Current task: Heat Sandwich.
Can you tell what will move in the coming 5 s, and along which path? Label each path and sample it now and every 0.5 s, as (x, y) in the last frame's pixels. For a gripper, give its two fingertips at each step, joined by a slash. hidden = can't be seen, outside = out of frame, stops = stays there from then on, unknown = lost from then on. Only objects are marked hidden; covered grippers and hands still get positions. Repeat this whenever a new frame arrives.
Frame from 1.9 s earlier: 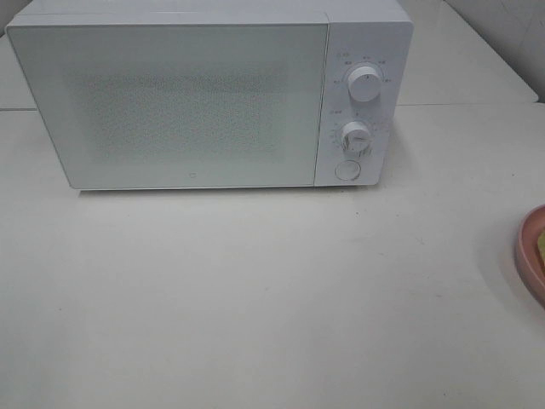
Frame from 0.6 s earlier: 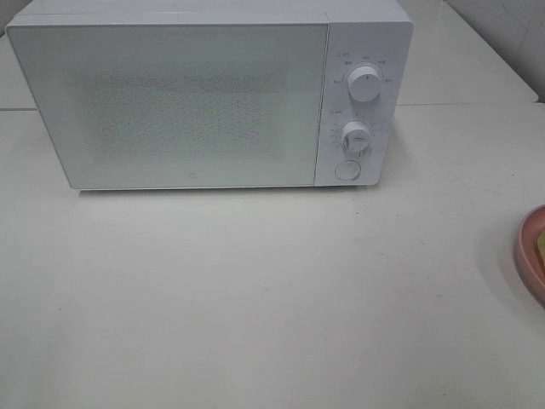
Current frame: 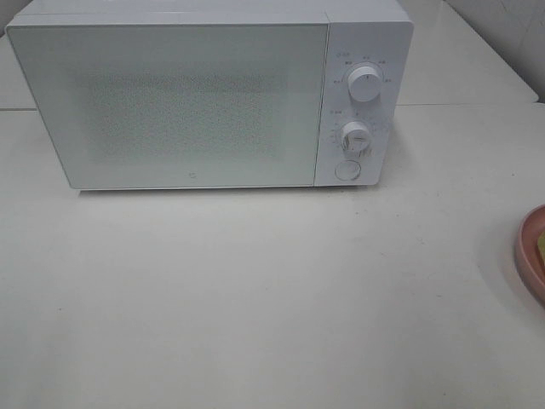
black robot gripper: outside outside (536, 115)/(542, 115) (510, 113)/(516, 112) (484, 110)/(490, 109) (448, 131)/(454, 130) (404, 168)/(411, 166) (386, 182)/(393, 181) (368, 197)/(375, 196) (382, 181)/(387, 178) (395, 198)/(396, 192)

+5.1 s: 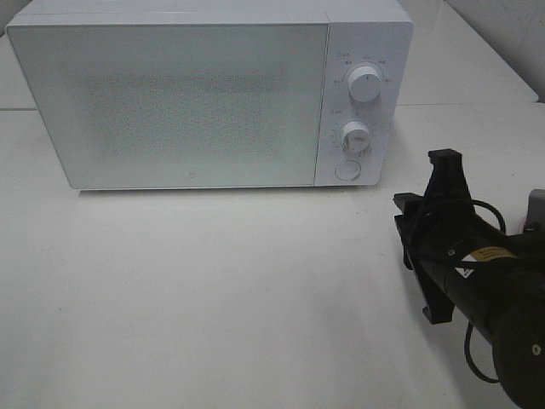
white microwave door: (181, 106) (181, 106) (181, 106) (181, 106) (181, 106) (181, 106) (181, 106) (181, 106) (147, 153) (94, 196) (76, 209)
black robot gripper: (398, 203)/(398, 197) (388, 213)/(388, 207) (372, 214)/(372, 208) (363, 199)/(363, 193) (353, 184)/(353, 178) (347, 173)/(347, 167) stops

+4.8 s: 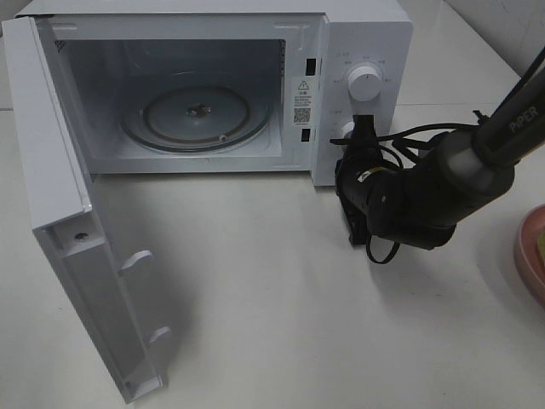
black robot gripper: (345, 172)/(345, 166) (347, 172)/(347, 166) (362, 186)/(362, 180) (357, 208)/(356, 202) (349, 217)/(375, 213) (401, 234)/(435, 232) (447, 253)/(489, 253) (469, 274)/(515, 271) (501, 261)/(536, 257) (505, 269)/(543, 258) (492, 286)/(543, 265)

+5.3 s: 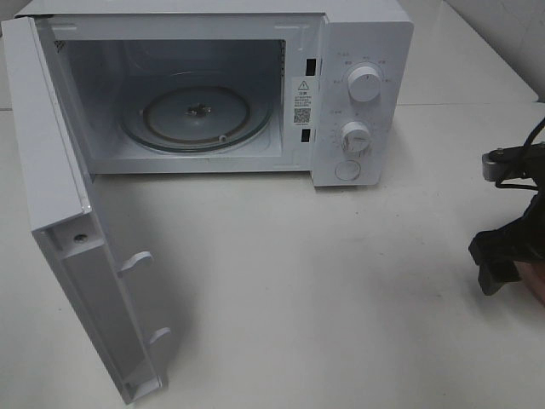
pink plate: (543, 260) (543, 260) (543, 261) (543, 262) (543, 262) (543, 262) (543, 260) (543, 257) (539, 256) (524, 257) (476, 261)
sandwich: hidden hidden hidden hidden hidden hidden hidden hidden hidden (526, 240) (478, 241)
black robot gripper: (487, 291)/(543, 266) (485, 296)/(541, 269) (497, 296)/(538, 273) (523, 288)/(535, 278) (523, 288)/(535, 278) (522, 288)/(534, 278) (518, 287)/(529, 277) (515, 287)/(524, 276) (504, 287)/(511, 277) (481, 288)/(487, 278) (453, 301)/(457, 290)

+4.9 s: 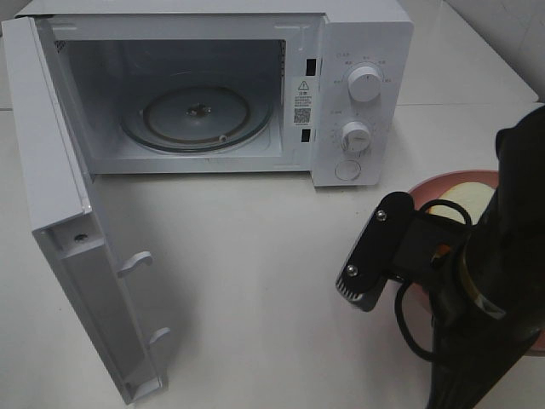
pink plate: (487, 262) (430, 256) (366, 245) (327, 233) (315, 225) (310, 223) (294, 215) (268, 199) (241, 183) (215, 167) (200, 158)
sandwich: (490, 242) (430, 238) (365, 232) (324, 224) (310, 218) (305, 217) (289, 208) (264, 194) (238, 179) (212, 164) (197, 156)
black robot gripper: (460, 301)/(464, 290) (426, 304)/(428, 293) (392, 295)/(393, 283) (372, 280)/(373, 269) (365, 270)/(366, 258) (365, 266)/(366, 255) (349, 255)/(350, 244) (321, 235)/(322, 225) (292, 216)/(293, 205) (265, 196)/(265, 186) (242, 187)/(243, 178)

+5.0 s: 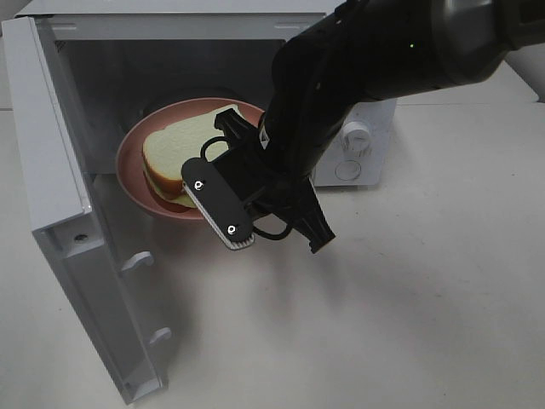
pink plate: (200, 158) (187, 136) (181, 112) (186, 99) (198, 95) (192, 97) (192, 107) stops
sandwich: (197, 156) (185, 133) (179, 108) (184, 95) (195, 91) (191, 94) (192, 104) stops
black robot gripper: (242, 187)/(243, 178) (217, 164)/(218, 155) (207, 140)/(208, 130) (207, 128)/(208, 119) (217, 124)/(218, 116) (210, 125)/(211, 117) (210, 135)/(211, 126) (207, 149)/(209, 112) (201, 143)/(206, 98) (211, 150)/(217, 102) (221, 158)/(227, 107)

